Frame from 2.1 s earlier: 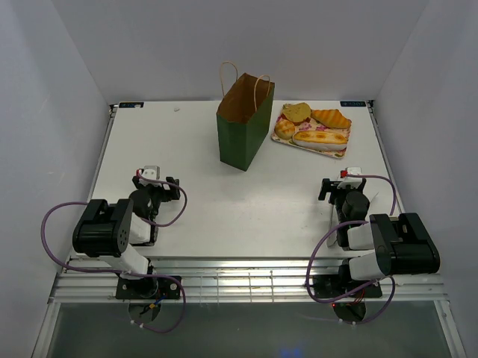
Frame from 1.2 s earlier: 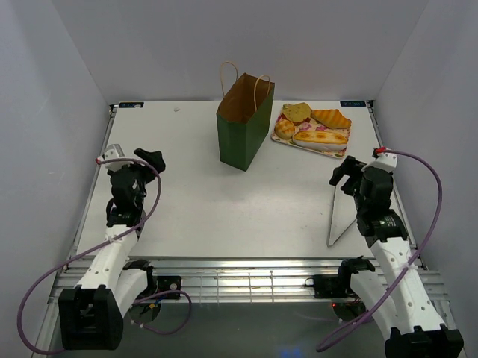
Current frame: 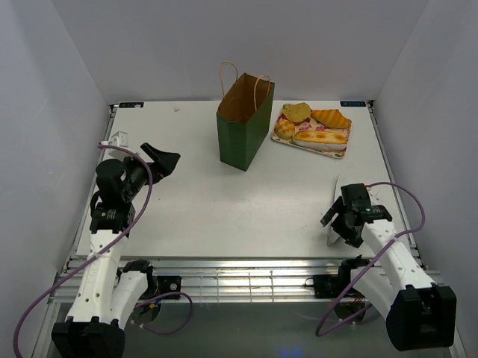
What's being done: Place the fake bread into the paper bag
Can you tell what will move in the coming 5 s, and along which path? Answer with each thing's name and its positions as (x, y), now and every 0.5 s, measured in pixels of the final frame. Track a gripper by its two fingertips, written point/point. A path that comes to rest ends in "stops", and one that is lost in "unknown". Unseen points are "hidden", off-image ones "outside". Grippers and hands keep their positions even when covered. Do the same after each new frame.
metal tongs: (344, 213) (344, 212) (341, 206) (341, 178) (345, 159) (355, 143) (355, 135) (348, 149) (346, 153) (347, 156) (346, 159)
robot's left gripper: (161, 163)/(178, 154) (159, 161)/(176, 153) (163, 161)/(178, 154) (166, 159)/(181, 153) (165, 134)/(180, 129) (171, 120)/(185, 111) (196, 85)/(212, 77) (201, 78)/(217, 69) (215, 88)/(225, 82) (221, 80)/(225, 77) (218, 78)/(219, 77)
robot's right gripper: (326, 226)/(346, 241) (329, 219)/(351, 233) (337, 217)/(346, 223) (335, 184)/(345, 190) (341, 162)/(350, 169) (352, 142)/(357, 150) (352, 133)/(356, 141) (342, 152)/(346, 162) (343, 152)/(347, 161) (346, 154)/(349, 163) (345, 157)/(348, 167)

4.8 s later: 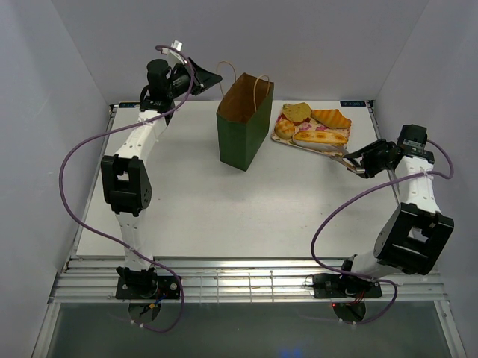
long bread loaf: (320, 140) (320, 140) (320, 140) (321, 137) (326, 132) (332, 123) (324, 126) (325, 84) (294, 37) (270, 71) (263, 93)
metal tongs: (346, 160) (346, 159) (346, 157) (344, 152) (347, 148) (352, 141) (347, 143) (353, 111) (335, 78) (320, 104) (315, 118)
robot's left gripper: (220, 78)/(221, 77) (218, 78)/(219, 77) (218, 78)/(219, 78) (218, 79)/(219, 78) (218, 86)/(218, 86) stops
robot's right gripper: (345, 158)/(348, 168) (345, 156)/(348, 166) (344, 154)/(348, 165) (343, 154)/(345, 161) (345, 151)/(346, 156) (353, 140)/(354, 145) (347, 142)/(349, 148) (352, 111)/(354, 116) (337, 82)/(339, 86) (318, 107)/(320, 111) (316, 123)/(319, 126)

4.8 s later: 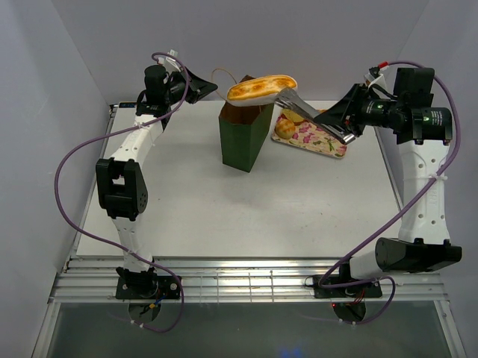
long bread loaf: (261, 90) (265, 98) (263, 101) (252, 100) (246, 117) hidden hidden hidden hidden hidden hidden
metal tongs: (314, 116) (317, 121) (316, 120) (314, 116) (315, 116) (338, 125) (353, 132) (354, 134) (349, 131) (344, 132) (339, 134)
robot's left gripper: (216, 86)/(216, 86) (216, 86)/(216, 86) (216, 86)/(216, 86) (216, 86)/(216, 86) (216, 86)/(216, 86) (216, 88)/(216, 87) (216, 93)/(216, 93) (215, 96)/(216, 96) (215, 96)/(216, 96) (215, 95)/(216, 95) (215, 91)/(216, 91)
robot's right gripper: (315, 119)/(317, 123) (317, 126)/(320, 129) (315, 122)/(320, 128) (313, 117)/(319, 125) (314, 122)/(319, 130) (346, 119)/(351, 128) (351, 134)/(355, 143) (351, 132)/(356, 142) (346, 130)/(350, 142) (341, 132)/(343, 144) (337, 132)/(338, 143)

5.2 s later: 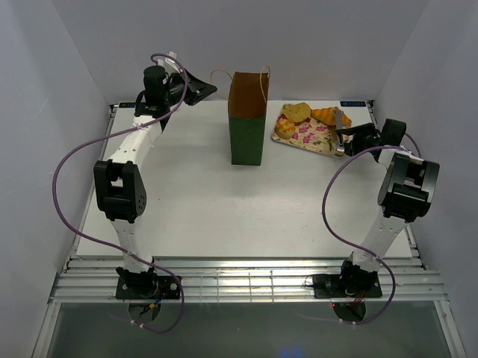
croissant: (331, 116) (331, 116) (332, 117) (329, 98) (271, 37) (221, 73) (231, 76) (232, 78) (232, 80) (243, 91) (246, 95)
metal tongs: (338, 133) (337, 134) (338, 134) (337, 120) (300, 79) (264, 113) (269, 122) (268, 123) (266, 123) (267, 131) (267, 132)
robot's left gripper: (215, 88)/(216, 88) (215, 89)/(216, 88) (215, 90)/(215, 89) (216, 96)/(216, 96) stops
robot's right gripper: (337, 131)/(337, 143) (335, 134)/(334, 142) (336, 134)/(336, 140) (336, 121)/(336, 127) (300, 81)/(299, 87) (268, 118)/(266, 124) (272, 128)/(269, 133) (272, 127)/(269, 132) (269, 126)/(266, 132) (269, 133)/(266, 142) (269, 132)/(265, 143)

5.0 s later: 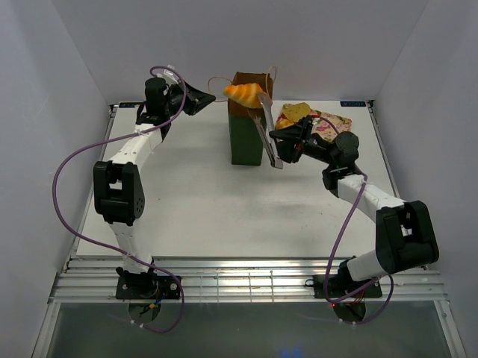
green paper bag: (249, 118) (248, 118) (247, 118) (242, 116) (240, 114) (240, 118) (237, 127) (237, 130) (236, 123) (238, 129) (238, 142)
metal tongs: (267, 132) (273, 126) (285, 106) (292, 102) (299, 98) (307, 101) (318, 111) (318, 123) (308, 137) (304, 135) (302, 126)
robot's left gripper: (214, 97)/(214, 97) (214, 97)/(214, 97) (214, 90)/(214, 90) (214, 68)/(214, 67) (217, 67)/(217, 67) (233, 68)/(233, 68) (239, 86)/(239, 86) (240, 86)/(240, 86) (243, 71)/(243, 71) (244, 72)/(244, 72) (237, 110)/(237, 110)
robot's right gripper: (269, 132)/(265, 143) (269, 127)/(264, 139) (277, 107)/(272, 119) (279, 107)/(276, 119) (284, 109)/(282, 120) (292, 103)/(290, 114) (304, 111)/(303, 121) (314, 131)/(317, 139) (312, 139)/(317, 144) (315, 136)/(319, 140) (308, 123)/(311, 127)

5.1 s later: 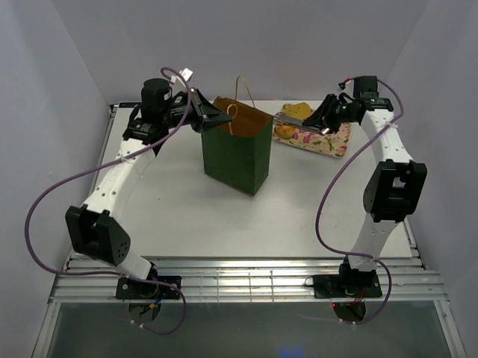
green paper bag: (238, 145) (235, 150) (234, 156) (237, 128) (248, 130) (252, 134) stops
metal tongs: (301, 124) (301, 126) (302, 128) (313, 126) (312, 126) (314, 130) (315, 133) (314, 133) (315, 128) (320, 129) (325, 133)
robot's left gripper: (231, 117)/(232, 117) (224, 134)/(224, 134) (233, 102)/(233, 101) (249, 77)/(249, 77) (263, 92)/(263, 92) (269, 101)/(272, 98) (267, 107)/(280, 99) (244, 83)/(263, 78) (208, 85)/(226, 85) (231, 82)/(240, 87) (234, 87)/(241, 90)
robot's right gripper: (304, 124)/(307, 129) (303, 128)/(307, 132) (305, 128)/(308, 132) (315, 126)/(318, 131) (314, 127)/(317, 131) (315, 131)/(318, 136) (316, 134)/(319, 139) (316, 133)/(319, 138) (317, 129)/(320, 134) (320, 129)/(322, 134) (326, 138)/(329, 143)

